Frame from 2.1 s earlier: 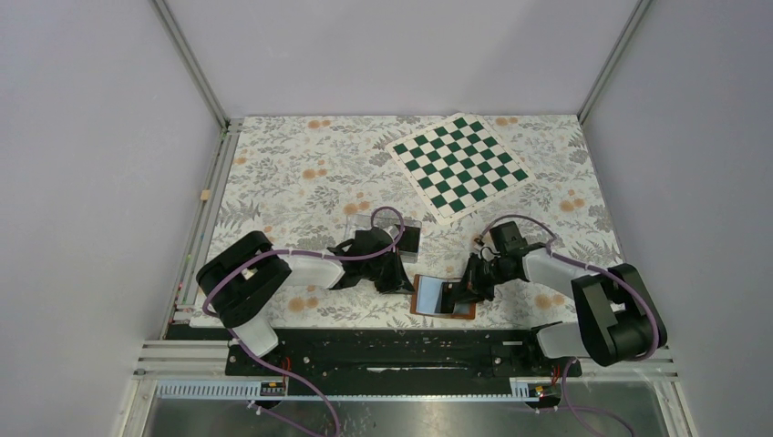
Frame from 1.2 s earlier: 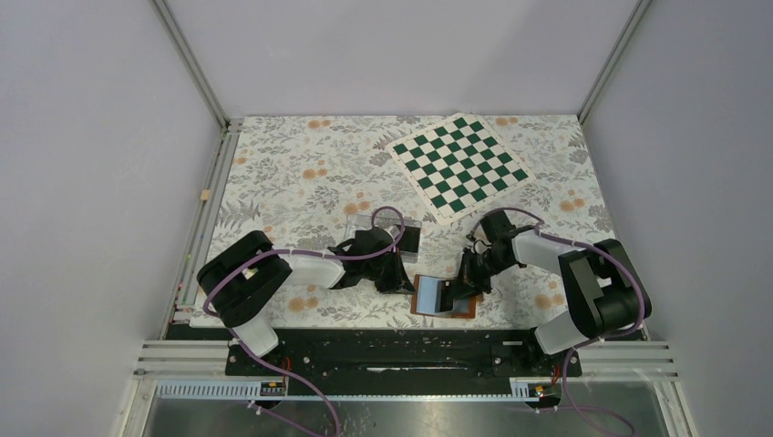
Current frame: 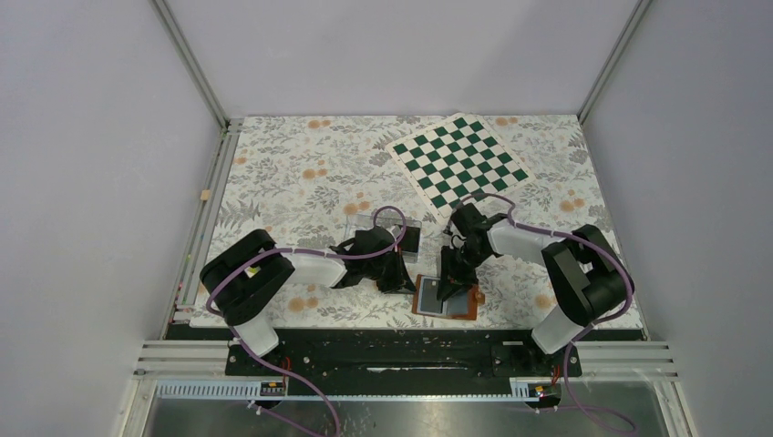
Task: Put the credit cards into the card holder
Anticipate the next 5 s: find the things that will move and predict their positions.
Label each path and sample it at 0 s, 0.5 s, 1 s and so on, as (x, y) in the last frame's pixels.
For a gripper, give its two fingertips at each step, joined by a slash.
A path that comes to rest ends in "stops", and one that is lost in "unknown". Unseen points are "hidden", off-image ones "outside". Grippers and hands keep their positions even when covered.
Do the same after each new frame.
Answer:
black credit card: (432, 297) (431, 297) (433, 297) (434, 299) (434, 299) (434, 299) (434, 299) (437, 299) (444, 298) stops
robot's left gripper: (415, 291)/(416, 291) (401, 290)/(412, 288) (415, 298)/(424, 297) (416, 297)/(425, 296) (425, 293)/(433, 293) (425, 295)/(434, 295) (424, 295)/(434, 295) (428, 296)/(436, 296) (434, 297)/(442, 297) stops
robot's right gripper: (438, 297)/(443, 298) (435, 297)/(446, 299) (445, 304)/(445, 304) (445, 306)/(445, 306) (444, 306)/(444, 306) (445, 306)/(445, 306) (445, 307)/(445, 307) (447, 304)/(448, 304) (458, 298)/(458, 298) (466, 307)/(466, 307) (464, 309)/(464, 309)

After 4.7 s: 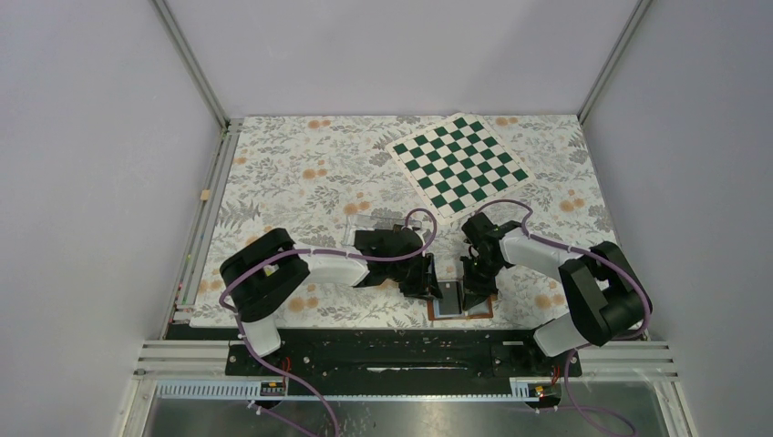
robot's left gripper: (434, 298)/(442, 297) (438, 294)/(446, 294) (435, 295)/(444, 296) (443, 292)/(449, 292) (454, 289)/(460, 289) (467, 294)/(473, 293) (473, 297)/(481, 296) (446, 268)/(456, 268) (387, 240)/(396, 237) (390, 234)/(395, 234) (400, 239)/(404, 239)
robot's right gripper: (465, 308)/(465, 308) (464, 309)/(464, 309) (463, 309)/(463, 309) (463, 309)/(463, 309) (466, 299)/(466, 299) (481, 284)/(481, 284) (487, 277)/(487, 277) (471, 285)/(471, 285) (443, 257)/(443, 257) (420, 241)/(423, 242) (419, 244)/(419, 244)

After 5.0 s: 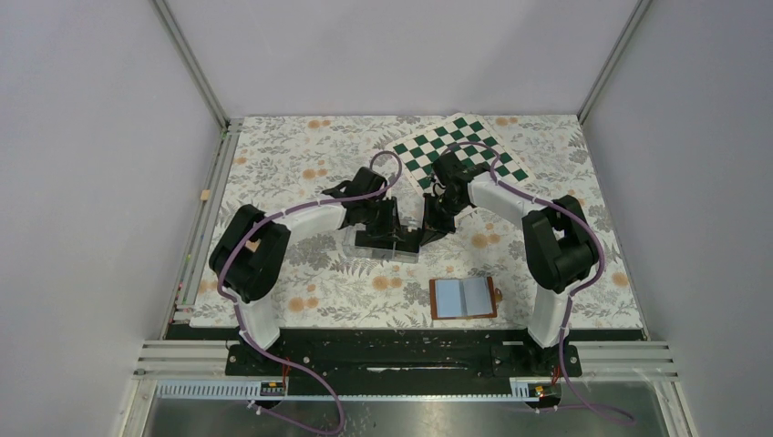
black credit card: (408, 239) (408, 239) (408, 239) (408, 239) (407, 239) (406, 239) (406, 239) (406, 238) (407, 236) (407, 234) (403, 220)

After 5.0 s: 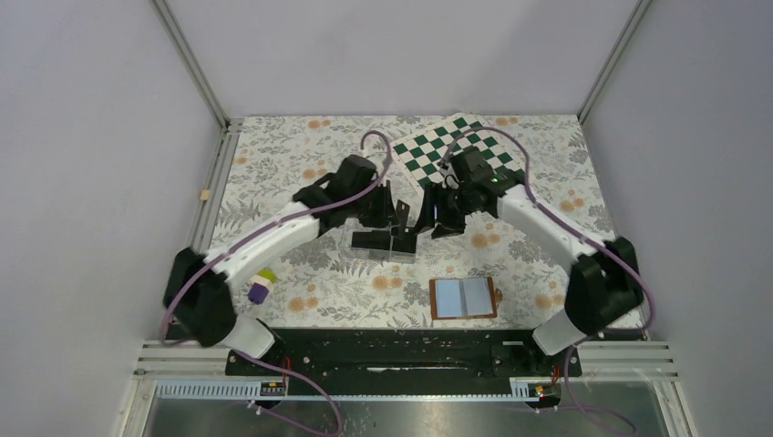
brown card holder: (463, 298) (463, 298) (463, 298) (463, 298) (463, 298) (463, 298) (462, 298) (458, 300) (453, 301) (445, 300) (445, 300)
black credit card: (402, 218) (394, 271) (412, 276) (415, 275) (432, 275) (465, 275) (474, 280) (466, 288) (460, 293) (451, 295) (451, 287)
robot's left gripper: (398, 222)/(399, 222) (393, 274)/(393, 273) (413, 279)/(413, 279) (414, 277)/(415, 277) (402, 287)/(410, 280) (410, 294)/(418, 289) (417, 295)/(425, 291) (421, 296)/(423, 294) (418, 297)/(420, 296) (412, 299)/(414, 298) (413, 299)/(413, 299)
robot's right gripper: (414, 232)/(431, 235) (425, 271)/(436, 275) (419, 278)/(422, 281) (419, 276)/(419, 276) (439, 271)/(439, 271) (466, 277)/(466, 277) (476, 282)/(476, 282) (467, 289)/(467, 289) (462, 294)/(462, 294) (452, 297)/(452, 297) (453, 286)/(453, 286)

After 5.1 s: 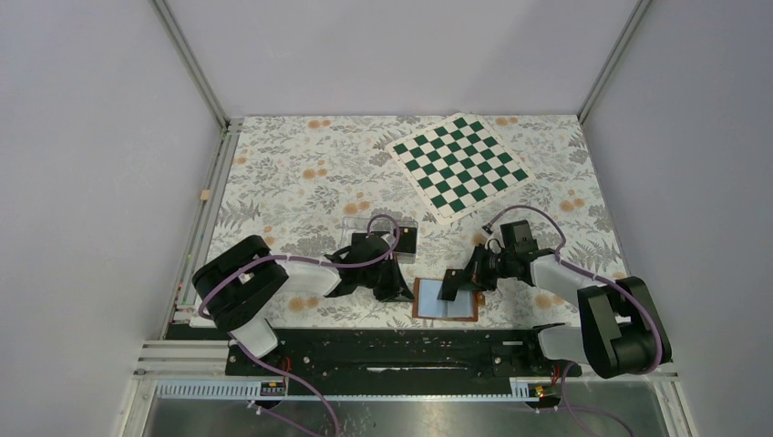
black credit card: (452, 285) (454, 297) (454, 300) (453, 301) (448, 304) (443, 304) (434, 300) (432, 299) stops
robot's right gripper: (452, 286)/(452, 286) (453, 298)/(453, 298) (453, 303)/(453, 303) (448, 302)/(448, 302) (445, 303)/(455, 308) (434, 300)/(452, 308) (437, 304)/(443, 306) (442, 295)/(442, 295) (437, 299)/(444, 300) (432, 296)/(440, 298) (433, 284)/(459, 287)

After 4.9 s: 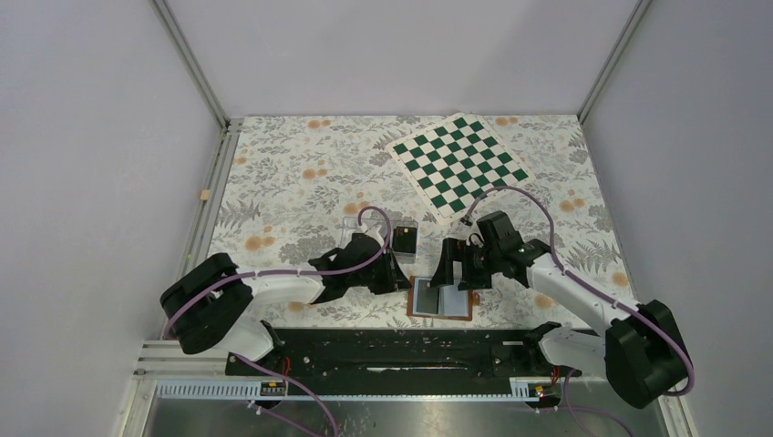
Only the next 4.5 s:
brown card holder: (441, 298) (443, 298) (446, 299) (450, 302) (453, 301) (456, 301) (457, 301) (457, 301) (460, 301) (464, 301)
black credit card: (428, 297) (430, 296) (435, 297) (441, 298) (442, 299) (443, 299) (444, 299) (446, 298) (449, 299) (452, 299)
robot's left gripper: (408, 286)/(412, 286) (414, 294)/(419, 293) (422, 294)/(426, 294) (430, 296)/(433, 295) (433, 295)/(436, 295) (433, 296)/(439, 296) (432, 298)/(439, 298) (438, 296)/(444, 295) (447, 294)/(452, 294) (445, 294)/(452, 293)
robot's right gripper: (432, 284)/(457, 287) (437, 291)/(459, 294) (443, 299)/(456, 301) (443, 302)/(451, 303) (438, 298)/(458, 301) (443, 294)/(464, 296) (448, 302)/(460, 304) (447, 302)/(456, 304) (450, 288)/(474, 291) (457, 285)/(473, 288)

